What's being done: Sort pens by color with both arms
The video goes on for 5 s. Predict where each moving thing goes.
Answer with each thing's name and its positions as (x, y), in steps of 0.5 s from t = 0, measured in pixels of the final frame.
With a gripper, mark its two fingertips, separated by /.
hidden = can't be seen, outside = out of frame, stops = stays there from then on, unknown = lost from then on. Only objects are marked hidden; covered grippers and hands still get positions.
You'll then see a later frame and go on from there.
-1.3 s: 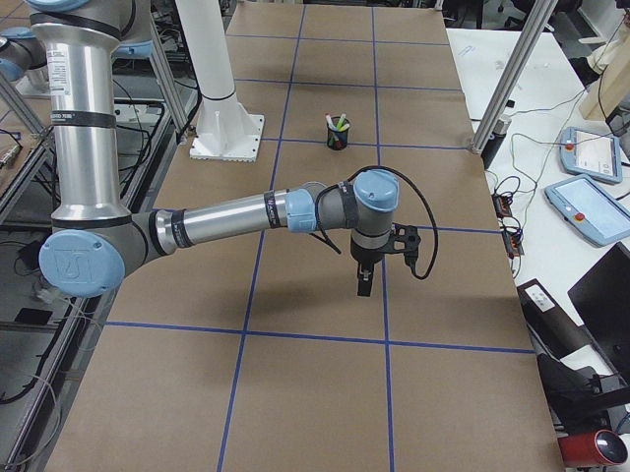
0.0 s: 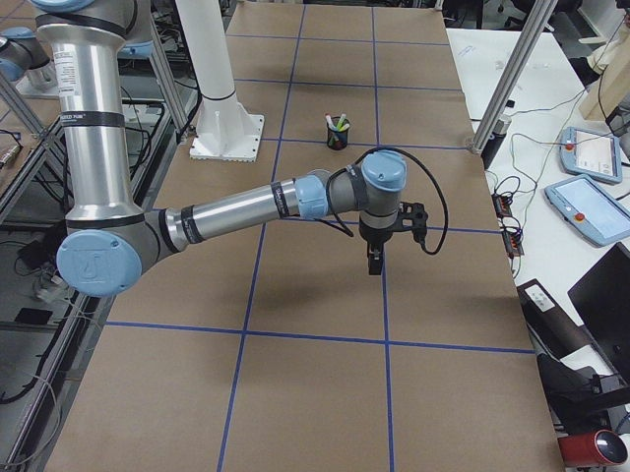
robot's right gripper: (372, 241)/(373, 271) (378, 198)/(388, 225) (366, 153)/(381, 174) (341, 124)/(358, 141) (326, 109)/(342, 124) (330, 106)/(343, 119) (330, 112)/(340, 125) (329, 118)/(338, 128) (327, 121)/(335, 131) stops

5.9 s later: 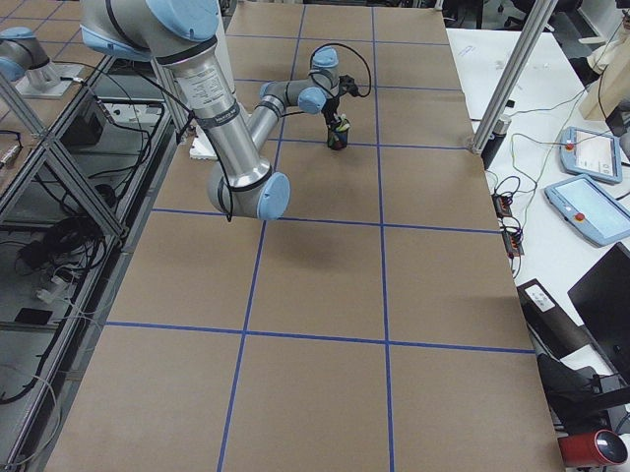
blue marker: (339, 132) (339, 132) (339, 132) (339, 131) (341, 127) (344, 122) (349, 115) (366, 124) (384, 134) (393, 141) (389, 147)
robot's left gripper: outside outside outside outside outside outside outside outside outside outside (369, 14)/(373, 16)
robot's right gripper: (328, 124)/(333, 131) (329, 126)/(333, 131) (330, 128)/(333, 131) (331, 127)/(333, 130) (334, 121)/(336, 124) (333, 113)/(335, 116) (339, 108)/(341, 111) (356, 110)/(358, 113) (376, 125)/(377, 128) (384, 136)/(385, 139) (378, 141)/(379, 144)

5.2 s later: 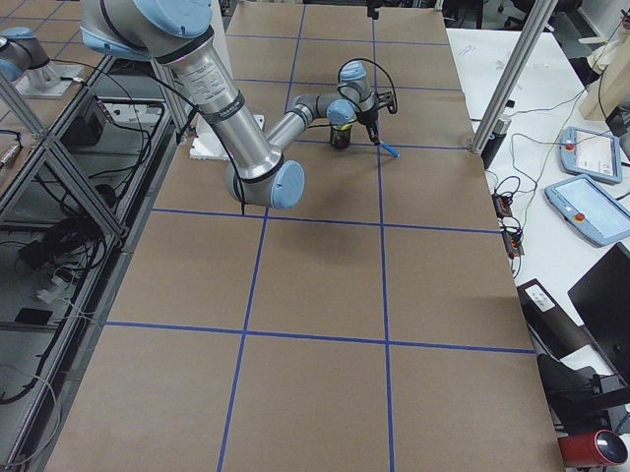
robot's left gripper: (369, 19)/(374, 21) (367, 27)/(373, 30) (363, 42)/(368, 46) (353, 62)/(356, 68) (347, 82)/(348, 88) (342, 98)/(339, 105) (334, 106)/(330, 113) (332, 113)/(328, 119) (332, 115)/(328, 120) stops
robot's right gripper: (377, 142)/(377, 145) (374, 142)/(375, 146) (380, 131)/(383, 148) (394, 129)/(398, 148) (402, 126)/(406, 145) (406, 125)/(410, 145) stops

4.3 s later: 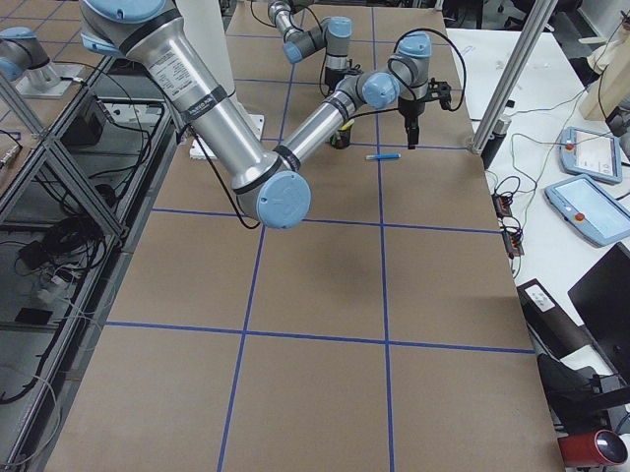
robot's left gripper: (331, 116)/(328, 120) (331, 119)/(329, 121) (330, 119)/(329, 121) (329, 117)/(328, 118) (325, 104)/(323, 106) (331, 92)/(330, 93) (356, 89)/(356, 90) (381, 96)/(382, 98) (397, 111)/(398, 113) (395, 118)/(395, 121) (386, 126)/(386, 128)

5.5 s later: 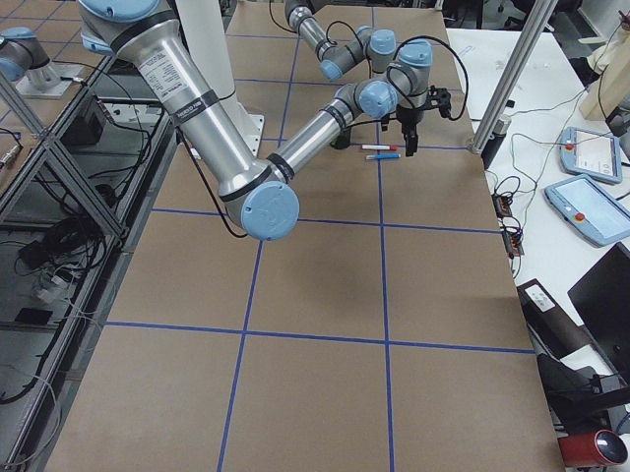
robot's left gripper: (383, 127)/(383, 131) (383, 117)/(383, 124) (387, 92)/(386, 97) (386, 73)/(384, 78) (387, 62)/(386, 68) (392, 53)/(389, 58) (393, 49)/(390, 54) stops
robot's right gripper: (404, 134)/(409, 155) (405, 131)/(408, 152) (402, 117)/(401, 137) (392, 103)/(386, 122) (381, 95)/(368, 111) (372, 99)/(356, 111) (357, 103)/(340, 112) (352, 108)/(336, 114) (351, 114)/(337, 118) (349, 116)/(336, 119) (345, 117)/(333, 120)

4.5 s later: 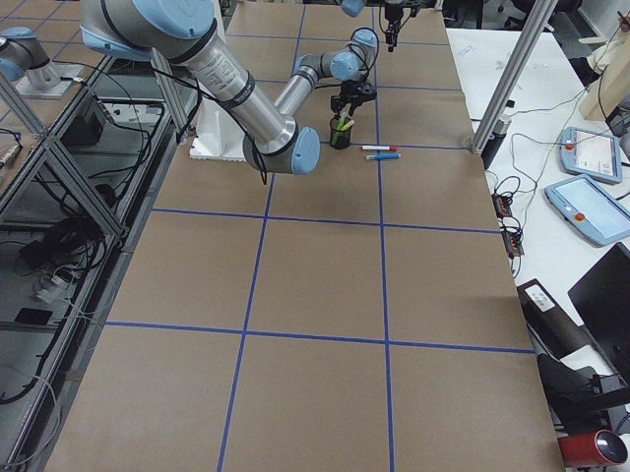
green highlighter: (339, 128) (339, 128) (338, 128) (337, 128) (336, 129) (336, 128) (336, 127) (330, 117) (335, 110) (348, 105) (361, 101)
robot's right gripper: (349, 116)/(336, 119) (345, 116)/(333, 119) (342, 116)/(332, 119) (339, 115)/(331, 116) (338, 118)/(331, 119) (336, 118)/(332, 119) (336, 116)/(332, 117) (331, 107)/(327, 108) (327, 93)/(323, 94) (335, 85)/(331, 86) (354, 88)/(352, 91)

